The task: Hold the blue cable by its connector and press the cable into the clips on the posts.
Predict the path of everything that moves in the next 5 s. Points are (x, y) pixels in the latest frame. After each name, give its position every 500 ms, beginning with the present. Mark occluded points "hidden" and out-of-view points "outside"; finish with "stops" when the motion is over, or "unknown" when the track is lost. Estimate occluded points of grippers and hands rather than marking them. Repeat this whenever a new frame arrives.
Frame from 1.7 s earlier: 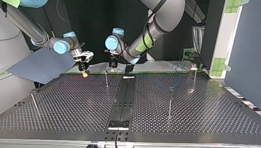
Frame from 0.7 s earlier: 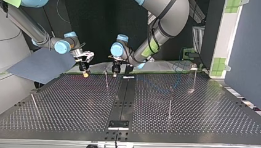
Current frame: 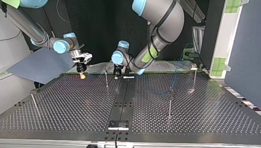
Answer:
robot's left gripper: (116, 79) (115, 84) (114, 83) (116, 80) (118, 76) (114, 67) (108, 66) stops

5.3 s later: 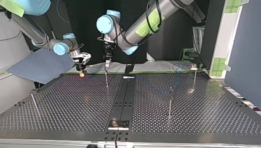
blue cable: (148, 83) (148, 84) (147, 84) (146, 85) (144, 84) (144, 83) stops
robot's left gripper: (108, 64) (109, 59) (114, 51) (119, 42) (124, 36) (133, 32) (144, 25) (146, 23) stops
robot's right gripper: (84, 73) (83, 73) (82, 72) (80, 71) (75, 74) (69, 80) stops

